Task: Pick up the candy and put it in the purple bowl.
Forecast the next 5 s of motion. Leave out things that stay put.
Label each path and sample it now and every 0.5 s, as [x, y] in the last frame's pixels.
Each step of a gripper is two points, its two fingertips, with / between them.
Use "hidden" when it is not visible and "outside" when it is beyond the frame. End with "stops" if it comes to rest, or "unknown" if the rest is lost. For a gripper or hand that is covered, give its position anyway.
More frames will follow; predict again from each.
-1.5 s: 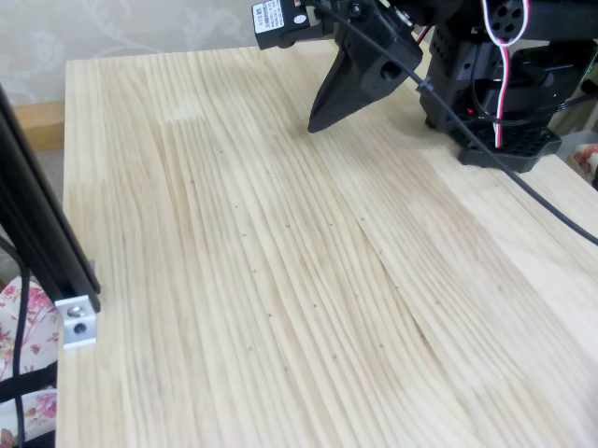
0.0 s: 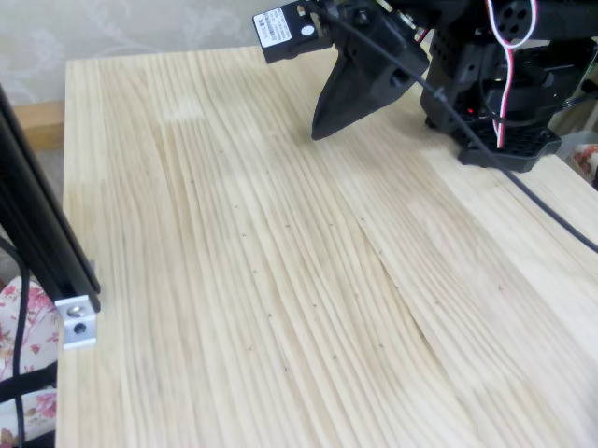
black robot gripper: [314, 139]/[313, 133] [329, 130]/[327, 123] [344, 120]/[341, 113] [367, 117]/[363, 109] [424, 138]/[420, 129] [442, 172]/[437, 162] [463, 253]/[458, 241] [485, 334]/[479, 320] [502, 399]/[495, 383] outside outside

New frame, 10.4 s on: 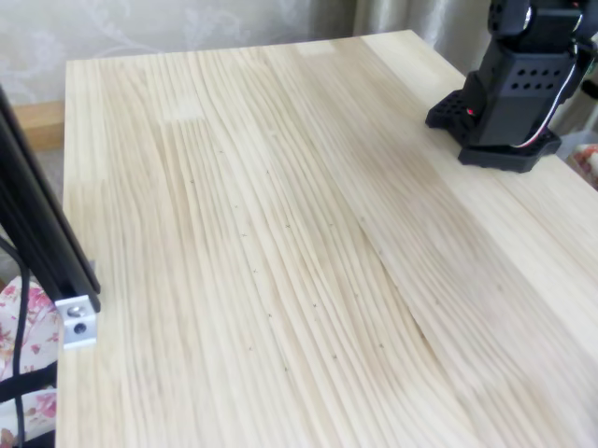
black robot gripper: outside outside outside outside outside outside outside outside [308, 124]/[302, 113] [308, 132]/[304, 121] [307, 136]/[305, 126]

